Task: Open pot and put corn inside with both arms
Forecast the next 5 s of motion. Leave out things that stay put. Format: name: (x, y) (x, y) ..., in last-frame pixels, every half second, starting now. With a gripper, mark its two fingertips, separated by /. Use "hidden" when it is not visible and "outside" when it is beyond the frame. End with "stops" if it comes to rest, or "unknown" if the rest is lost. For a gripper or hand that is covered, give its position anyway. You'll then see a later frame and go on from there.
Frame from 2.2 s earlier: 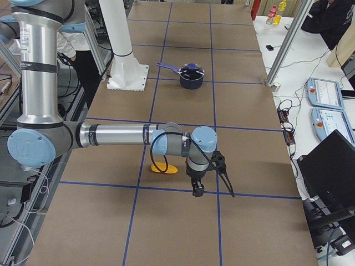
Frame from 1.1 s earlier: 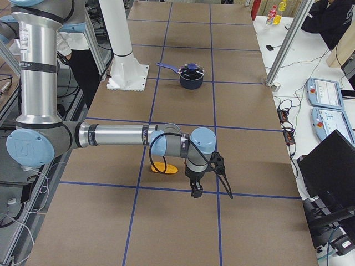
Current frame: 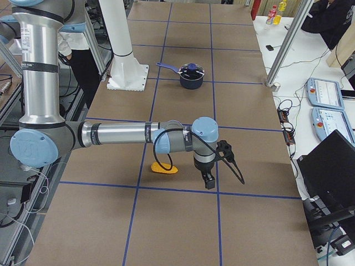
glass lid with blue knob: (192, 70) (192, 70) (192, 70) (192, 70) (192, 70) (192, 70) (192, 70) (192, 70) (192, 70) (192, 68) (194, 58)
robot's left gripper: outside (218, 9)/(216, 12) (214, 29)/(214, 34) (202, 46)/(202, 52) (191, 61)/(192, 69) (188, 64)/(190, 72) (188, 65)/(190, 73) (190, 67)/(192, 75) (191, 69)/(192, 75) (191, 68)/(192, 73) (189, 59)/(190, 64)

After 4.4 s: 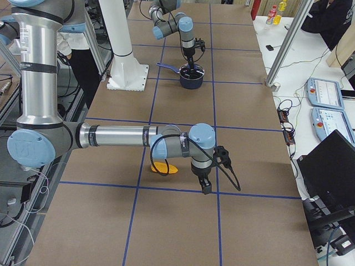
glass lid with blue knob: (192, 70) (194, 61) (196, 51) (200, 44) (200, 39) (197, 38) (194, 37) stops
robot's left gripper: (191, 69)/(192, 74) (189, 62)/(190, 66) (194, 49)/(194, 54) (201, 42)/(200, 47) (202, 35)/(199, 39) (196, 33)/(193, 37) (193, 35)/(190, 38) (193, 35)/(189, 38) (198, 29)/(193, 34) (210, 13)/(205, 18) outside/(206, 3)

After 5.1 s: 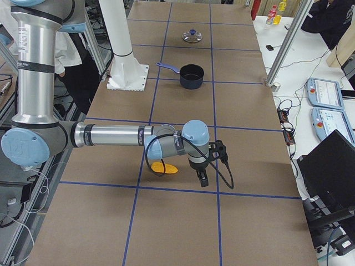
yellow corn cob: (164, 168) (164, 168) (164, 168) (164, 168) (164, 167) (173, 155) (187, 135) (192, 114) (193, 92) (194, 70) (192, 72)
robot's right gripper: (198, 165)/(203, 183) (186, 159)/(187, 177) (179, 159)/(177, 175) (169, 159)/(168, 174) (164, 160)/(164, 173) (165, 163)/(165, 170) (184, 138)/(185, 145) (202, 96)/(203, 102) (200, 73)/(201, 77) (193, 69)/(193, 73) (194, 70)/(194, 74)

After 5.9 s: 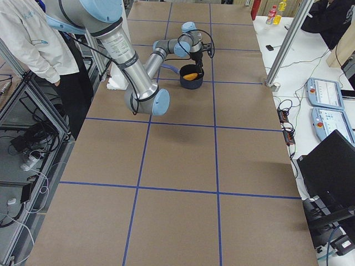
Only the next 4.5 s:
robot's right gripper: (201, 68)/(201, 76) (219, 85)/(222, 94) (227, 113)/(233, 125) (211, 153)/(218, 168) (190, 177)/(192, 195) stops

